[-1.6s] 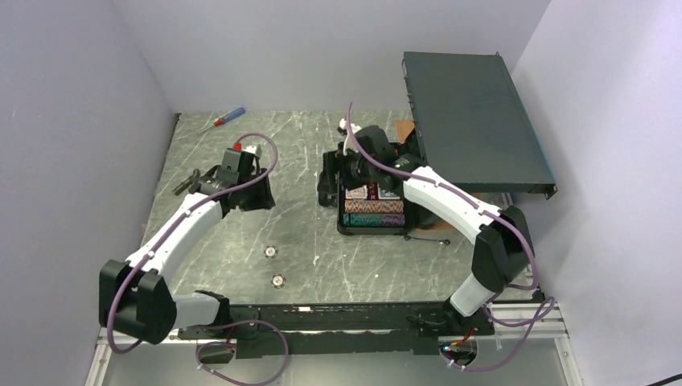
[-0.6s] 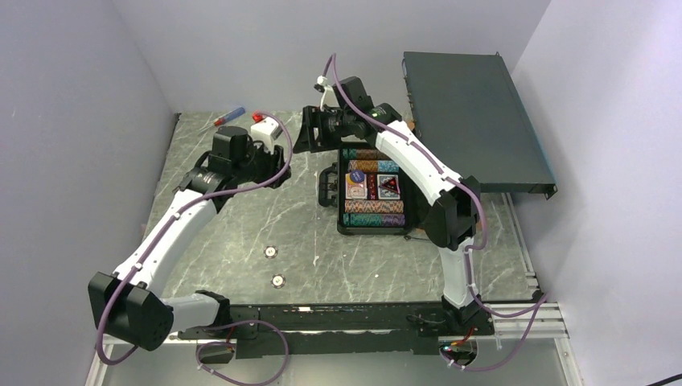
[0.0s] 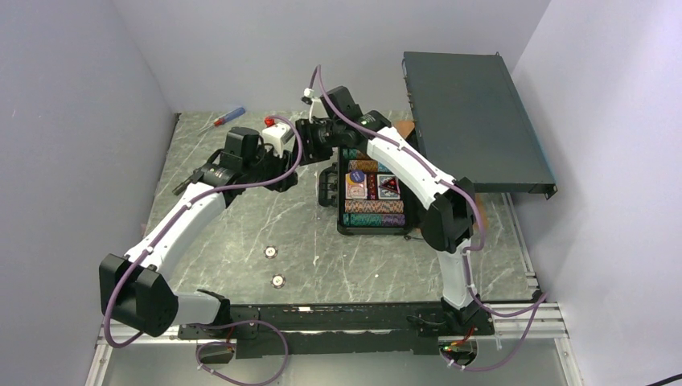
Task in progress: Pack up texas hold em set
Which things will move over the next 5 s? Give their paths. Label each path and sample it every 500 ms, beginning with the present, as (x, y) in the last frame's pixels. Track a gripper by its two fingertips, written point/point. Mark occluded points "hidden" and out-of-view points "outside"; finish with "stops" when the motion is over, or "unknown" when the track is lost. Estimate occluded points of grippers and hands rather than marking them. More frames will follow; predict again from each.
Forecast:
robot's left gripper: (288, 177)/(297, 181) (289, 177)/(297, 182) (286, 177)/(296, 182) (243, 168)/(271, 171) (240, 169)/(268, 171) (240, 170)/(267, 171) (242, 171)/(269, 172) (254, 209)/(277, 206) (264, 248)/(284, 242) (261, 255)/(279, 250) (261, 255)/(278, 251)
robot's right gripper: (289, 164)/(299, 163) (291, 176)/(297, 176) (296, 184)/(297, 183) (343, 144)/(344, 144) (349, 147)/(350, 147) (350, 155)/(351, 155) (345, 155)/(354, 155) (343, 157)/(365, 154) (343, 178)/(364, 173) stops

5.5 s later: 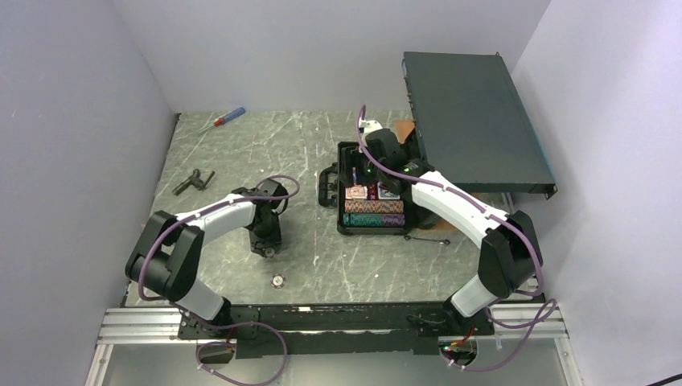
robot's left gripper: (264, 254)/(275, 252) (268, 211)/(279, 211) (280, 181)/(289, 186) (287, 191)/(295, 197) (287, 198)/(296, 204) (288, 197)/(296, 203) (274, 185)/(295, 197) (245, 176)/(273, 183) (244, 177)/(272, 183) (246, 178)/(273, 185) (264, 240)/(287, 240)
robot's right gripper: (342, 176)/(362, 172) (338, 175)/(359, 171) (309, 163)/(325, 161) (291, 187)/(301, 187) (289, 195)/(294, 195) (290, 199)/(291, 198) (300, 192)/(300, 192) (353, 157)/(353, 157) (350, 156)/(350, 156) (344, 157)/(355, 157) (353, 160)/(371, 160)

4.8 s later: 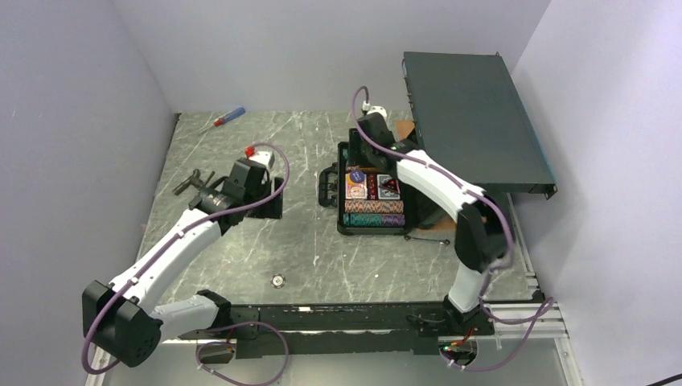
robot's left gripper: (257, 207)/(281, 210) (268, 276)/(291, 277) (267, 282)/(289, 284) (270, 280)/(285, 282) (274, 272)/(285, 273) (293, 200)/(303, 206) (297, 190)/(307, 198) (298, 192)/(307, 200) (299, 194)/(308, 202) (280, 183)/(306, 200) (238, 172)/(271, 178)
robot's right gripper: (351, 158)/(368, 158) (353, 172)/(371, 171) (353, 173)/(372, 172) (352, 173)/(371, 171) (350, 174)/(369, 172) (341, 166)/(361, 166) (318, 172)/(331, 171) (301, 192)/(309, 190) (300, 199)/(301, 198) (320, 184)/(321, 184) (351, 163)/(352, 163)

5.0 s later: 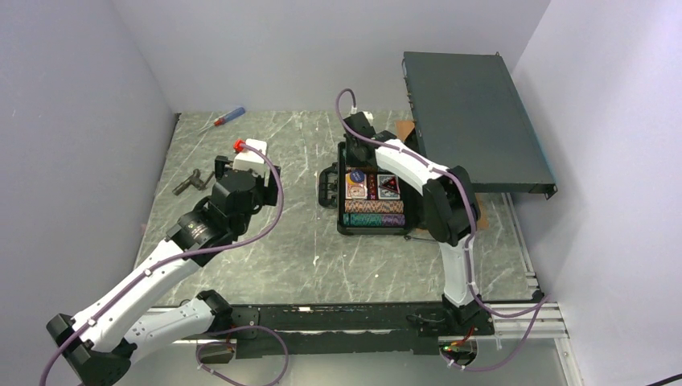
black poker case lid: (426, 183) (426, 183) (426, 183) (426, 183) (426, 183) (426, 183) (424, 182) (401, 180) (374, 181) stops
robot's left gripper: (238, 172)/(271, 177) (239, 173)/(272, 179) (240, 173)/(272, 179) (241, 174)/(274, 181) (243, 176)/(275, 182) (243, 177)/(275, 183) (245, 178)/(277, 184) (249, 179)/(280, 186) (249, 180)/(281, 186) (263, 183)/(293, 188) (295, 190)/(310, 178)
robot's right gripper: (352, 163)/(352, 163) (346, 155)/(347, 155) (342, 160)/(354, 160) (335, 188)/(362, 177) (367, 218)/(396, 209) (421, 217)/(451, 234) (425, 207)/(456, 219) (395, 201)/(427, 198) (361, 219)/(389, 203) (333, 195)/(357, 181) (355, 169)/(363, 165)

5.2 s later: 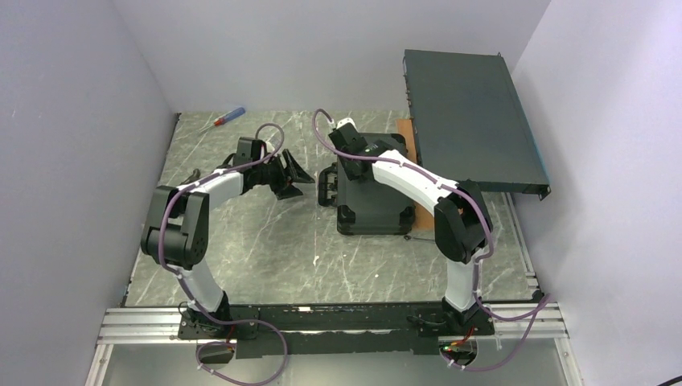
robot's left gripper: (303, 192)/(314, 181) (309, 180)/(318, 173) (318, 189)/(324, 186) (322, 183)/(322, 183) (333, 177)/(333, 177) (336, 176)/(336, 176) (312, 183)/(320, 177) (319, 186)/(325, 180) (327, 181)/(330, 177) (334, 177)/(337, 172) (334, 179)/(337, 174)

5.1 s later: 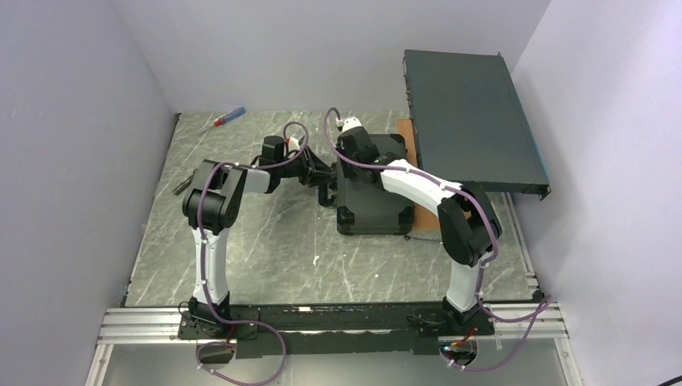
robot's left gripper: (334, 180)/(337, 174) (338, 178)/(340, 171) (333, 180)/(334, 178) (328, 179)/(328, 179) (331, 184)/(331, 184) (333, 185)/(333, 185) (331, 183)/(331, 183) (326, 185)/(326, 185) (327, 189)/(327, 189) stops

